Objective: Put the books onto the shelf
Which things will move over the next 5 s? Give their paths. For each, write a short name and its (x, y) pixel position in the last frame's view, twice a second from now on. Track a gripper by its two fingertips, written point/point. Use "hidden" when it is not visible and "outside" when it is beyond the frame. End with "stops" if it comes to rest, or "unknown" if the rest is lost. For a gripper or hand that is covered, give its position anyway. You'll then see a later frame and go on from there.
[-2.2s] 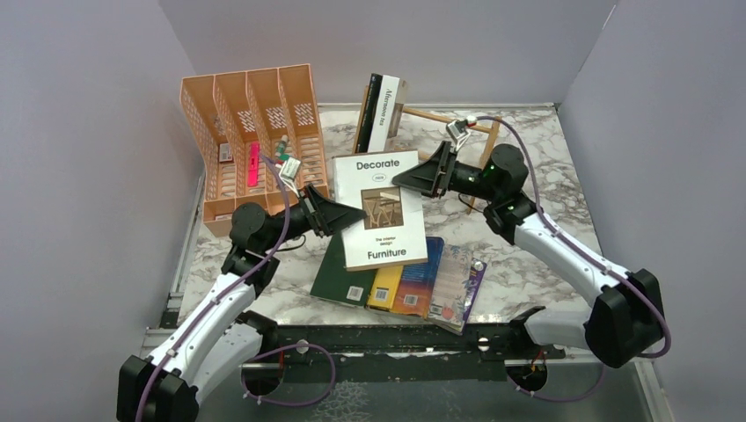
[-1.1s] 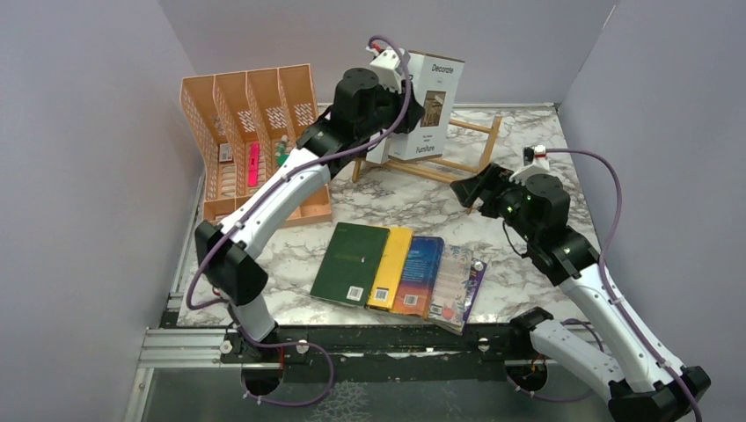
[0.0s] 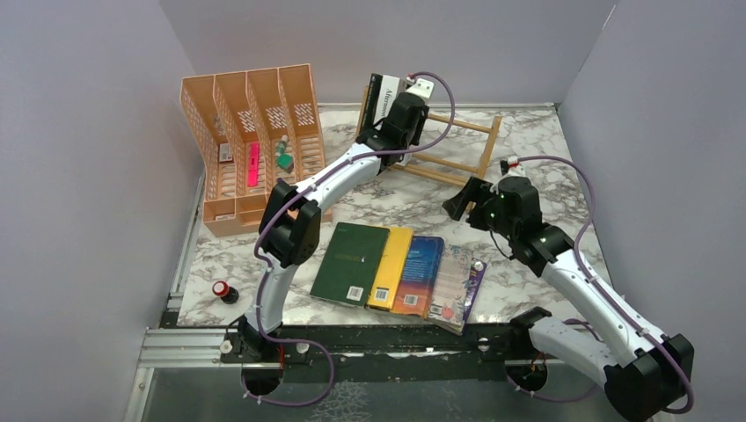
dark green book: (351, 265) (351, 265) (351, 265) (351, 265) (351, 265) (352, 265) (365, 264) (387, 260) (394, 254) (391, 243) (382, 203)
robot's left gripper: (403, 123)/(412, 126) (399, 116)/(416, 122) (396, 104)/(413, 110) (363, 123)/(397, 129) (329, 212)/(363, 212) (315, 254)/(347, 249) (343, 259)/(365, 255) (363, 267)/(375, 263) (368, 265)/(377, 263) (364, 259)/(383, 254) (373, 220)/(383, 215)
robot's right gripper: (446, 203)/(470, 211) (442, 205)/(466, 213) (440, 206)/(463, 213) (434, 210)/(456, 217) (423, 218)/(441, 222) (395, 235)/(414, 235) (395, 231)/(415, 232) (405, 244)/(425, 246) (402, 259)/(413, 261) (404, 258)/(407, 259) (396, 219)/(398, 220)

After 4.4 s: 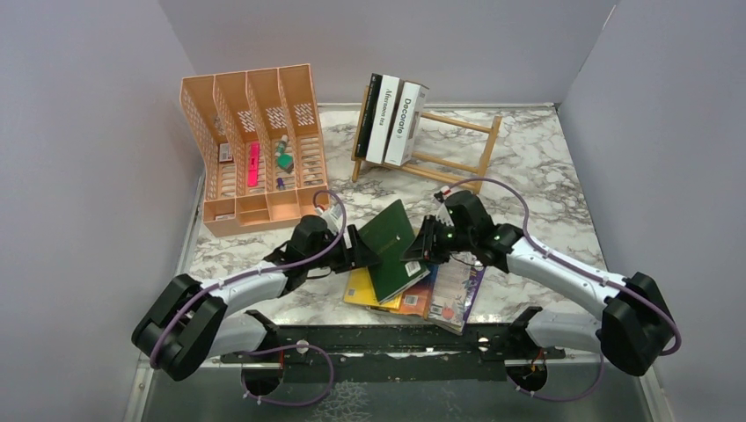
dark green book: (393, 251) (384, 211) (377, 185) (373, 180) (377, 187) (415, 152) hidden hidden hidden hidden (415, 125)
robot's left gripper: (366, 263)/(381, 258) (371, 230)/(384, 223) (375, 201)/(378, 202) (372, 204)/(372, 205) (376, 217)/(377, 221) (323, 198)/(351, 202) (308, 208)/(339, 211) (304, 211)/(336, 215) stops
robot's right gripper: (403, 258)/(406, 259) (398, 228)/(400, 229) (396, 199)/(397, 200) (393, 193)/(396, 189) (391, 200)/(392, 198) (425, 157)/(429, 156) (439, 147)/(443, 147) (429, 122)/(433, 123) (422, 123)/(426, 124) (414, 130)/(421, 132) (408, 128)/(417, 131)

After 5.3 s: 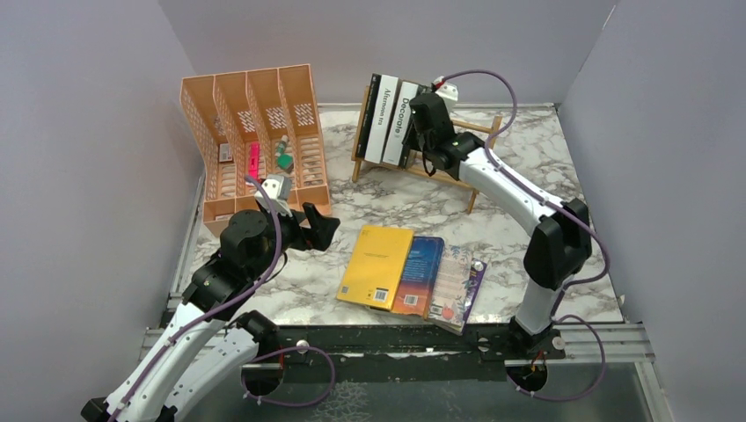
yellow book: (375, 267) (375, 267) (375, 267) (377, 267) (385, 265) (395, 261) (395, 259) (395, 246) (433, 185) (458, 142) (446, 132)
robot's left gripper: (308, 213)/(338, 219) (315, 218)/(346, 222) (333, 253)/(361, 248) (348, 261)/(371, 254) (361, 265)/(373, 260) (370, 268)/(380, 265) (371, 269)/(380, 266) (365, 255)/(378, 253) (338, 215)/(362, 213) (296, 207)/(328, 206) (294, 221)/(326, 220)
robot's right gripper: (408, 133)/(417, 136) (404, 161)/(421, 162) (414, 226)/(433, 226) (414, 241)/(432, 241) (410, 246)/(428, 247) (407, 246)/(424, 248) (399, 255)/(410, 258) (403, 246)/(405, 246) (434, 177)/(438, 177) (467, 148)/(473, 148) (441, 129)/(446, 129)

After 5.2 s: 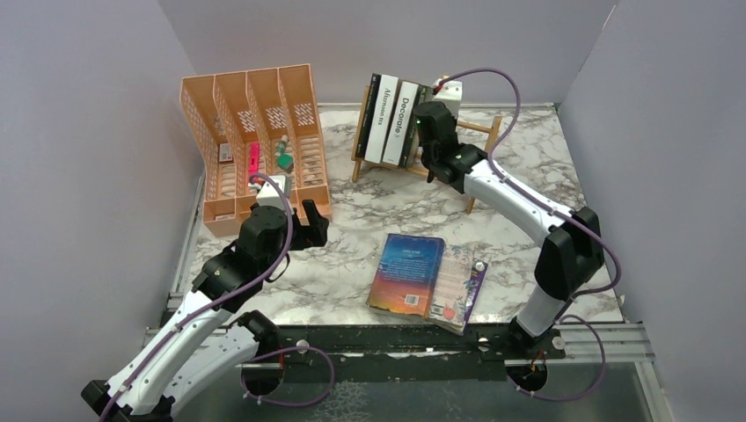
yellow book: (436, 129) (432, 130) (429, 131) (429, 131) (430, 132) (429, 132) (418, 127) stops
robot's left gripper: (294, 221)/(326, 220) (294, 222)/(327, 221) (295, 223)/(327, 222) (297, 223)/(329, 223) (297, 223)/(329, 223) (297, 223)/(329, 223) (297, 224)/(329, 223) (301, 224)/(332, 224) (338, 248)/(366, 250) (358, 272)/(381, 269) (371, 274)/(384, 273)
robot's right gripper: (434, 127)/(438, 127) (425, 125)/(429, 127) (422, 134)/(427, 135) (418, 132)/(428, 136) (431, 117)/(449, 123) (441, 124)/(451, 126) (421, 123)/(446, 127) (439, 141)/(464, 146) (435, 230)/(457, 234) (430, 261)/(447, 268) (421, 269)/(431, 275)

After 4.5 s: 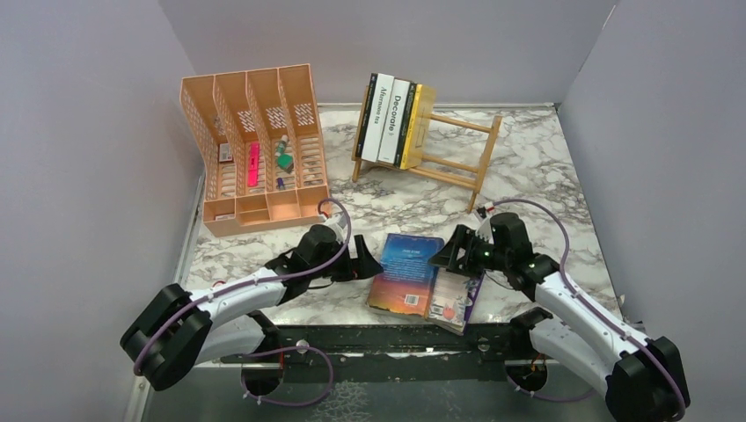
blue and orange book: (406, 275) (404, 275) (403, 275) (403, 270) (423, 223) (440, 179) (443, 150) (446, 122) (449, 106) (442, 118) (438, 124)
robot's left gripper: (360, 270)/(382, 268) (372, 274)/(385, 273) (380, 271)/(391, 271) (376, 267)/(387, 266) (342, 237)/(364, 235) (321, 226)/(350, 224) (326, 229)/(357, 231) stops
robot's right gripper: (429, 261)/(446, 268) (420, 270)/(430, 276) (417, 279)/(425, 284) (417, 272)/(422, 274) (428, 235)/(434, 235) (450, 176)/(459, 177) (451, 137)/(461, 137) (436, 117)/(445, 117) (447, 94)/(457, 96) (436, 109)/(445, 110) (433, 113)/(442, 115)

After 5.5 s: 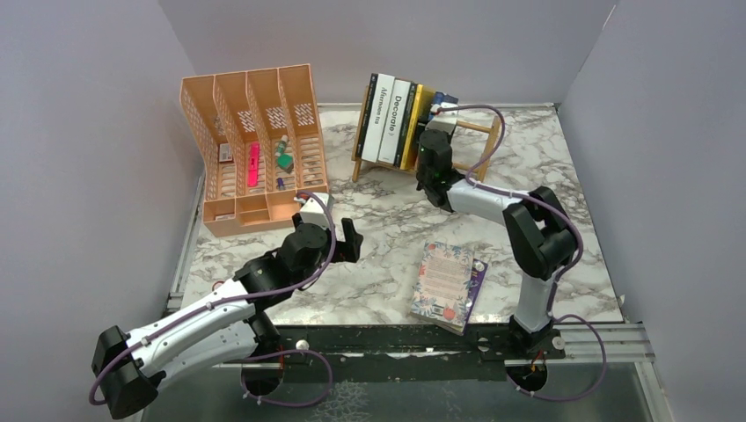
pink floral book: (442, 284) (442, 284) (442, 284) (442, 284) (442, 284) (441, 284) (440, 284) (433, 284) (431, 285) stops
robot's left gripper: (330, 232)/(361, 236) (329, 231)/(360, 235) (330, 231)/(361, 236) (331, 233)/(362, 238) (356, 239)/(387, 247) (391, 262)/(417, 267) (407, 266)/(426, 268) (412, 272)/(423, 271) (409, 269)/(425, 268) (399, 273)/(423, 267) (406, 279)/(416, 275)
robot's right gripper: (423, 125)/(439, 128) (433, 109)/(453, 114) (437, 130)/(456, 134) (430, 129)/(454, 133) (440, 151)/(465, 155) (463, 237)/(487, 246) (454, 261)/(472, 271) (445, 262)/(455, 268) (442, 262)/(452, 268) stops

